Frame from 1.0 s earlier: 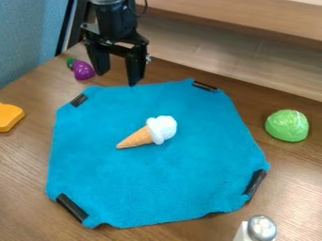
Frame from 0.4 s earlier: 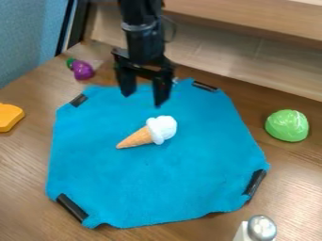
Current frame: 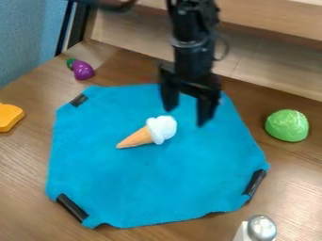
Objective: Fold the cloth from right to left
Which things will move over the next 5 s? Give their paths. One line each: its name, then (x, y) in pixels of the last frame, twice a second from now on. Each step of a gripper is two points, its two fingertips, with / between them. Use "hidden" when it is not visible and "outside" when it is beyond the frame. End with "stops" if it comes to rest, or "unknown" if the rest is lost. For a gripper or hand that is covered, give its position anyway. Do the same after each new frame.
blue cloth: (152, 153) (152, 153) (152, 153) (153, 154) (155, 155) (147, 153) (134, 148) (125, 142) (120, 130) (111, 132) (109, 140)
black robot gripper: (170, 111)/(202, 125) (208, 137)/(245, 157) (231, 171)/(271, 196) (240, 183)/(272, 203) (246, 184)/(263, 195) (238, 168)/(247, 173) (205, 136)/(212, 140) (150, 98)/(156, 100) (111, 77)/(117, 78) (86, 79)/(92, 81) (88, 107)/(94, 109)

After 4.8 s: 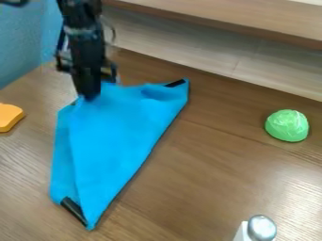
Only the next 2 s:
black robot gripper: (85, 98)/(92, 100) (90, 116)/(98, 119) (87, 121)/(100, 125) (75, 99)/(100, 103) (68, 87)/(100, 91)

